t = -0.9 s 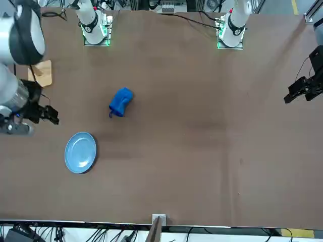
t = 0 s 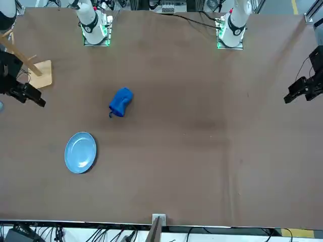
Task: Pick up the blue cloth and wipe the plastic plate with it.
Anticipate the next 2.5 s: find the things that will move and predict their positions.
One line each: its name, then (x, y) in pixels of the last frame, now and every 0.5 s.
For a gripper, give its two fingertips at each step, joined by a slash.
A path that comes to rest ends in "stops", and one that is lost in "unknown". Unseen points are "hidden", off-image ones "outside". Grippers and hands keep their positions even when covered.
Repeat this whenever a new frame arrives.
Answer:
left gripper: (43, 106)/(45, 103) (50, 101)/(51, 97) (48, 96)/(49, 92) stops

